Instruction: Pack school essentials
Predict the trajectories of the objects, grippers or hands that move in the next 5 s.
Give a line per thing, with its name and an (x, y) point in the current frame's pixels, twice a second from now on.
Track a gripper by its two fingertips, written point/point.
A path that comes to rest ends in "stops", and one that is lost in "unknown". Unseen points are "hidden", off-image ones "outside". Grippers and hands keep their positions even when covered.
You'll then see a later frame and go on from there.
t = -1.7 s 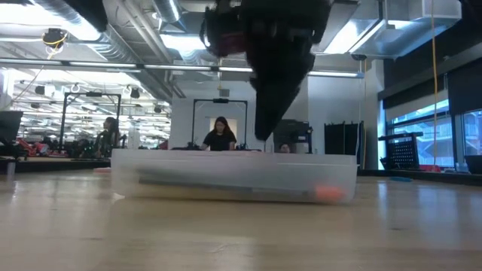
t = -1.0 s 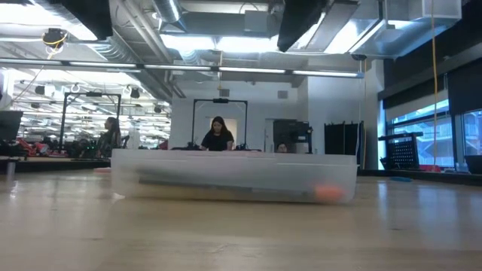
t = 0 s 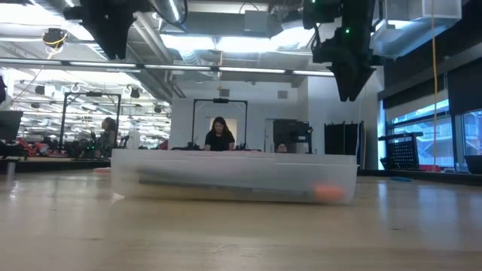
robot's left gripper: (114, 59)/(122, 59) (126, 69)/(134, 69) (145, 81)/(151, 79) (169, 73)/(173, 70) (187, 77)/(187, 75) stops
robot's right gripper: (343, 101)/(351, 101) (349, 104)/(356, 102) (354, 106)/(362, 106) (358, 106)/(367, 103) (358, 106)/(367, 104) (356, 106)/(366, 105) (354, 106)/(365, 105) (356, 111)/(372, 109) (364, 131)/(388, 125) (380, 156)/(408, 149) (387, 172)/(416, 165)

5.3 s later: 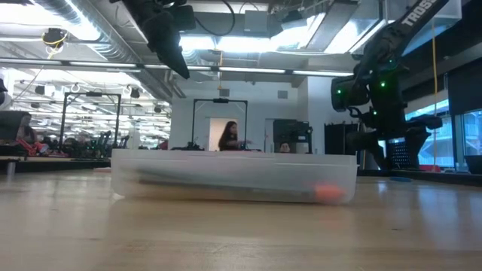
blue eraser: (401, 179) (401, 179) (401, 179) (401, 179) (401, 179) (401, 179) (400, 179) (396, 179) (393, 179) (378, 172) (351, 156)
robot's right gripper: (383, 170)/(411, 163) (380, 177)/(407, 171) (382, 182)/(410, 176) (382, 184)/(409, 180) (382, 183)/(409, 183) (381, 183)/(406, 184) (384, 183)/(402, 183) (388, 183)/(399, 183) (390, 183)/(397, 183) (384, 180)/(390, 179) (348, 157)/(353, 158)

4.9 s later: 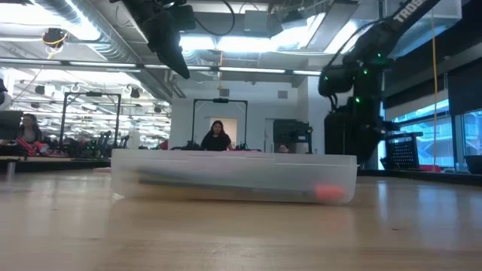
blue eraser: (359, 163) (316, 129) (289, 100) (276, 83) (279, 87) (284, 107) (288, 131) (290, 138) (287, 160) (284, 181) (284, 181)
robot's left gripper: (188, 77)/(187, 75) (183, 79)/(183, 76) (185, 63)/(181, 56) (188, 37)/(180, 29) (172, 14)/(159, 2) (158, 0)/outside outside outside outside (167, 37)/(162, 26) (148, 83)/(155, 78)
robot's right gripper: (357, 162)/(362, 163) (313, 129)/(316, 130) (287, 98)/(288, 102) (266, 71)/(266, 78) (278, 87)/(277, 96) (278, 100)/(277, 108) (286, 134)/(284, 140) (286, 137)/(284, 143) (289, 135)/(286, 145) (289, 122)/(284, 132) (285, 79)/(286, 85)

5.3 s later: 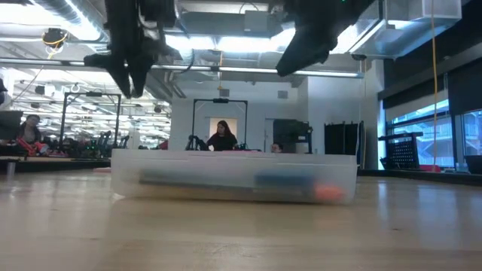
robot's left gripper: (130, 98)/(140, 96) (123, 122)/(132, 121) (120, 125)/(130, 125) (121, 125)/(131, 124) (122, 124)/(132, 124) (112, 124)/(140, 124) (106, 128)/(141, 129) (110, 151)/(144, 151) (96, 156)/(131, 159) (100, 165)/(134, 166) (100, 164)/(133, 166)
robot's right gripper: (278, 71)/(279, 75) (276, 86)/(279, 87) stops

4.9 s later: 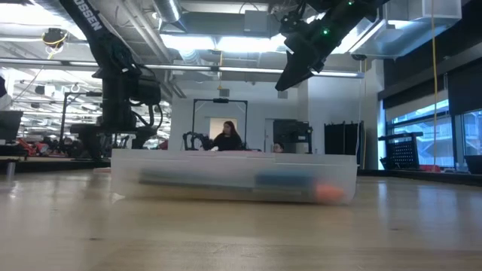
pink patterned eraser: (111, 170) (111, 170) (111, 170) (111, 170) (111, 170) (112, 170) (115, 168) (118, 165) (121, 162) (136, 146) (156, 117)
robot's left gripper: (100, 164)/(134, 166) (102, 164)/(136, 165) (99, 170)/(133, 172) (99, 173)/(133, 175) (98, 173)/(133, 175) (98, 173)/(133, 175) (99, 173)/(131, 175) (102, 172)/(131, 175) (113, 163)/(139, 165) (130, 149)/(152, 148) (149, 127)/(164, 115)

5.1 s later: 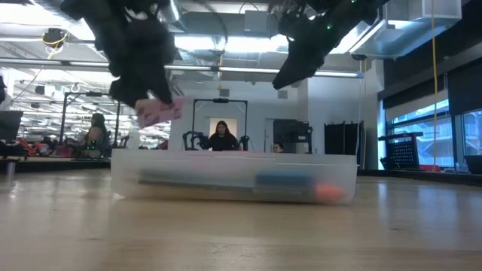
pink patterned eraser: (160, 111) (168, 105) (184, 114) (181, 122) (183, 125) (184, 134) (181, 166) (181, 173) stops
robot's left gripper: (156, 122)/(169, 107) (170, 118)/(173, 98) (191, 126)/(184, 109) (189, 134)/(182, 122) (191, 135)/(185, 124) (192, 147)/(184, 139) (192, 149)/(183, 139) (194, 127)/(197, 107) (159, 128)/(174, 113) (136, 135)/(161, 111) (139, 170)/(170, 150)
robot's right gripper: (274, 85)/(275, 88) (281, 60)/(275, 70) (281, 61)/(275, 70) (281, 60)/(274, 69) stops

